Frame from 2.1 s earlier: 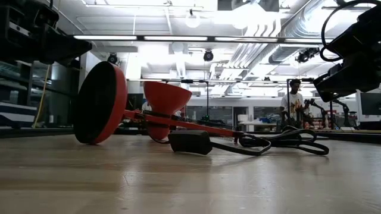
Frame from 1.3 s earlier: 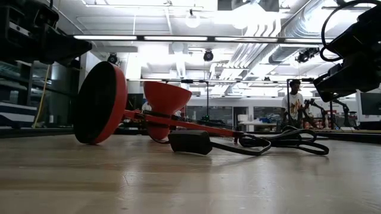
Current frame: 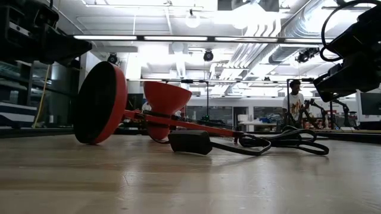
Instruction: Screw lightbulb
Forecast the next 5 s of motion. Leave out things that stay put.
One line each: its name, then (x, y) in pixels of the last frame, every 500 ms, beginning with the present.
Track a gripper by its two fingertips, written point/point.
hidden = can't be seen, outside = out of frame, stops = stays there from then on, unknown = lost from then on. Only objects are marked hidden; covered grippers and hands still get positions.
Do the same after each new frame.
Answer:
robot's left gripper: (90, 47)/(90, 47) (90, 47)/(90, 47) (90, 47)/(90, 47) (90, 47)/(90, 47) (90, 47)/(90, 47) (90, 47)/(90, 47) (91, 37)/(91, 37) outside outside (122, 37)/(125, 16) (118, 42)/(121, 22)
robot's right gripper: (318, 89)/(318, 89) (318, 89)/(318, 89) (318, 89)/(318, 89) (318, 89)/(318, 89) (303, 18)/(303, 18) outside outside outside outside outside outside

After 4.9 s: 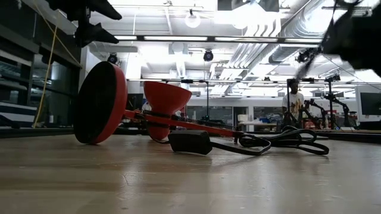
robot's left gripper: (119, 42)/(121, 22) (114, 48)/(117, 30) (128, 36)/(127, 20) (170, 1)/outside outside outside outside outside outside outside outside
robot's right gripper: outside outside (351, 72)/outside outside outside outside outside outside outside outside outside

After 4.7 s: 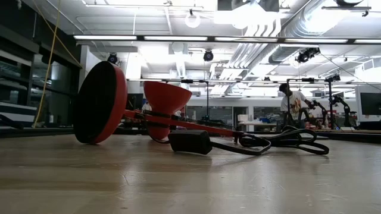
robot's right gripper: outside outside outside outside outside outside/(192, 9) outside outside outside outside outside

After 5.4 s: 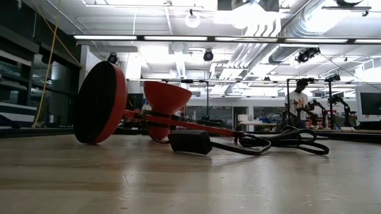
red desk lamp with black cord: (149, 112) (149, 112) (149, 112) (149, 112) (149, 112) (156, 111) (167, 111) (169, 110) stops
white lightbulb: hidden hidden hidden hidden hidden hidden hidden hidden hidden (212, 30) (201, 52)
robot's left gripper: outside outside outside (143, 18)/(146, 13) (162, 87)/(162, 87) (164, 105)/(164, 105) (179, 98)/(179, 98) (191, 78)/(191, 78) (151, 13)/(151, 13) (101, 37)/(101, 37) (78, 57)/(78, 57)
robot's right gripper: outside outside outside outside outside outside outside outside outside (209, 35)/(203, 42) (207, 61)/(198, 61)

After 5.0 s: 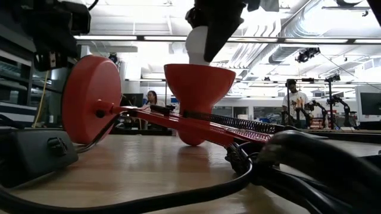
red desk lamp with black cord: (170, 109) (175, 109) (182, 108) (183, 108) (183, 108) (184, 109) (183, 110) (184, 110) stops
white lightbulb: (201, 52) (202, 68) (205, 75) (205, 84) (203, 86) (200, 87) (196, 89) (197, 89) (198, 89) (202, 89) (202, 89)
robot's left gripper: (78, 57)/(78, 57) (87, 74)/(87, 74) (96, 70)/(96, 70) (97, 68)/(97, 68) (105, 68)/(105, 68) (108, 69)/(108, 69) (113, 74)/(113, 74) (114, 77)/(114, 77) stops
robot's right gripper: (207, 61)/(198, 61) (213, 81)/(201, 81) (213, 84)/(202, 83) (209, 96)/(201, 93) (198, 95)/(204, 95) (187, 94)/(208, 98) (179, 94)/(203, 101) (179, 94)/(202, 100) (179, 96)/(205, 103) (175, 92)/(209, 101) (178, 77)/(213, 86)

